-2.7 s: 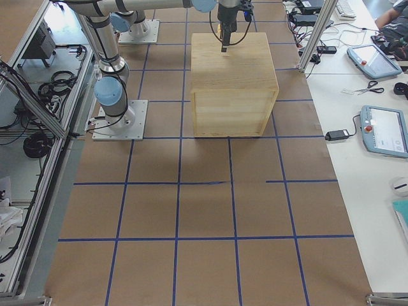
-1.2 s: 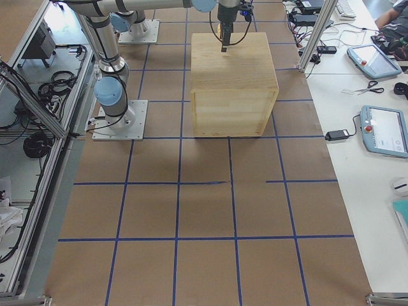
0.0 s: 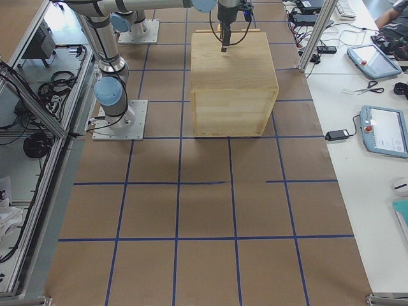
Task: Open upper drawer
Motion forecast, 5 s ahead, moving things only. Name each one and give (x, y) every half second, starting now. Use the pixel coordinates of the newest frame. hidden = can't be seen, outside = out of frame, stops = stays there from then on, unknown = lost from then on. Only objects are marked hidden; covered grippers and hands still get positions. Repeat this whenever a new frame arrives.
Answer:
wooden upper drawer: (229, 56) (229, 54) (229, 51) (229, 48) (229, 48) (229, 48) (229, 48) (229, 48) (229, 48) (228, 45) (228, 43)

